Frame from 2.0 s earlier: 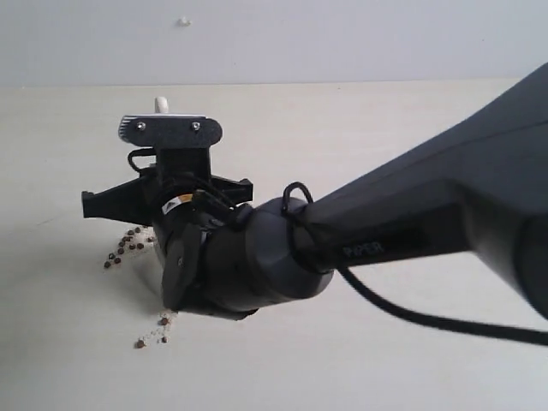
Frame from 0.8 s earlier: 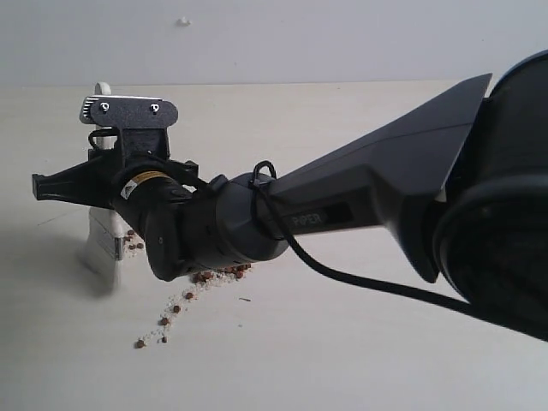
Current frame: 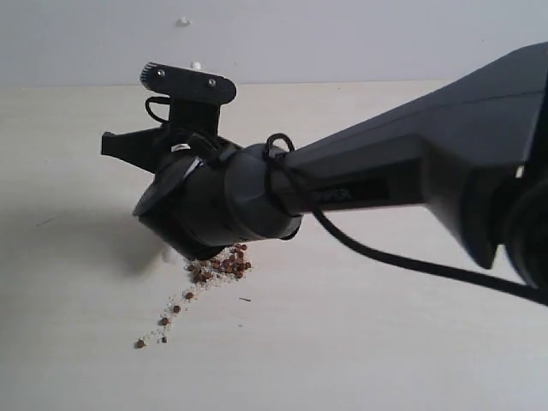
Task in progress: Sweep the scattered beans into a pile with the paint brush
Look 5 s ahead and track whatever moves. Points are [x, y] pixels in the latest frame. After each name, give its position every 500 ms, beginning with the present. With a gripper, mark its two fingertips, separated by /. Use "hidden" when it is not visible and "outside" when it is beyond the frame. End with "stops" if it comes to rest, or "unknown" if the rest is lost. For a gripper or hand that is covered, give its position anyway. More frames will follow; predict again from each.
wooden paint brush: [177, 187] [150, 98] [179, 100] [143, 133] [140, 149] [153, 163] [161, 170] [139, 159] [143, 178] [176, 171] [225, 143]
robot's right gripper: [180, 128]/[190, 130] [111, 36]/[122, 31] [107, 93]/[109, 84] [104, 117]/[102, 108] [105, 131]/[103, 122] [119, 157]/[119, 150] [123, 157]/[125, 153] [106, 138]/[106, 131] [91, 180]/[91, 173] [98, 155]/[99, 149] [167, 92]/[173, 87]

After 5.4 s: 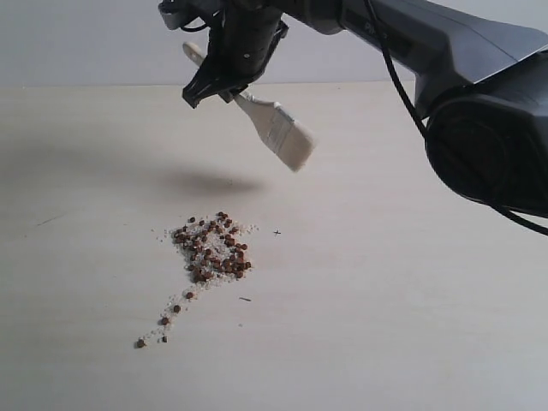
wooden paint brush: [264, 121] [234, 96] [205, 72] [255, 113] [317, 166] [294, 182] [256, 192] [241, 166] [157, 140] [103, 270] [107, 319]
robot's right gripper: [229, 94]/[235, 89] [197, 69]/[204, 62] [151, 21]/[160, 15] [185, 41]/[194, 34] [282, 114]/[291, 107] [254, 114]/[263, 110] [224, 144]/[233, 141] [213, 109]/[222, 106] [104, 62]/[117, 61] [42, 212]/[57, 207] [48, 267]/[60, 260]

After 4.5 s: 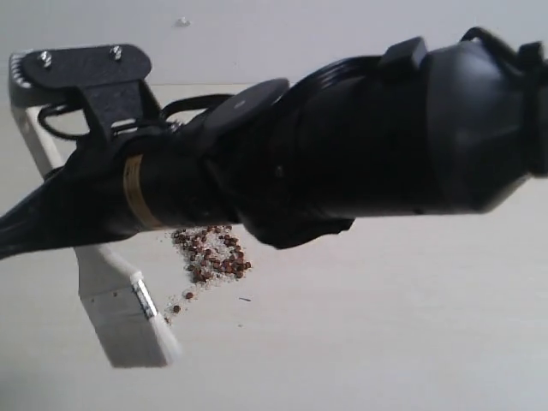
wooden paint brush: [103, 270] [107, 319] [131, 279] [152, 264] [133, 272] [115, 280] [122, 262] [104, 269] [137, 251] [117, 255] [142, 293]
robot's right gripper: [42, 212]/[57, 207] [48, 267]/[60, 260] [75, 235]/[86, 227] [103, 220]/[113, 213] [84, 210]/[94, 202] [54, 241]/[66, 233] [67, 211]/[78, 204] [26, 220]/[38, 213] [84, 208]/[94, 201] [78, 206]/[88, 199] [80, 260]/[90, 251]

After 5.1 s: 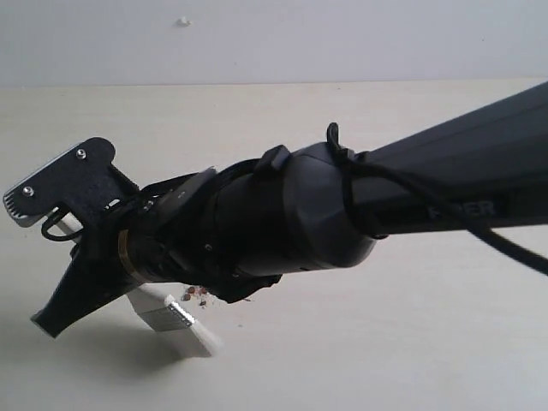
wooden paint brush: [150, 301] [182, 255] [168, 242] [160, 252] [173, 241] [158, 223] [140, 241] [130, 193] [129, 172] [129, 165] [133, 176]
robot's right gripper: [83, 261]/[93, 252] [127, 217]/[136, 210] [118, 198]/[127, 191] [90, 228]/[99, 220] [121, 200]/[130, 193] [94, 176]/[104, 169] [80, 199]/[89, 192] [66, 133]/[76, 126] [43, 85]/[41, 72] [86, 159]/[83, 148] [96, 184]/[96, 175]

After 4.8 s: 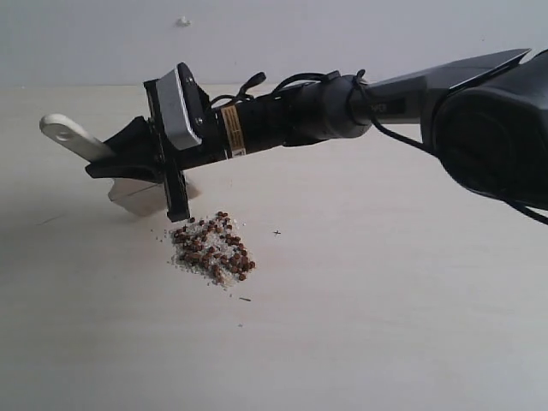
wooden paint brush: [131, 176] [137, 176] [143, 176] [149, 175] [152, 172] [154, 168] [191, 158] [197, 155] [205, 124] [217, 84] [243, 66]
robot's right gripper: [91, 171]/[90, 161] [101, 196]/[100, 187] [89, 169]/[87, 159] [119, 182]/[118, 173] [115, 191]/[114, 183] [109, 169]/[108, 160] [148, 136]/[150, 129] [151, 147]/[152, 142] [131, 52]/[135, 50] [125, 33]/[130, 35] outside/[217, 0]

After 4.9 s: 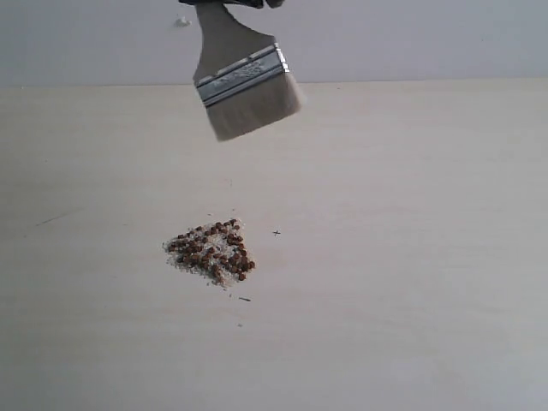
wooden paint brush: [233, 53] [282, 116] [331, 179] [344, 222] [338, 265] [336, 278] [335, 282] stops
robot's right gripper: outside [337, 40]/[346, 40] [310, 159]/[318, 160] [335, 166]/[343, 169] [314, 219]/[321, 223] [308, 219]/[324, 229] [340, 162]/[348, 165] outside outside outside outside

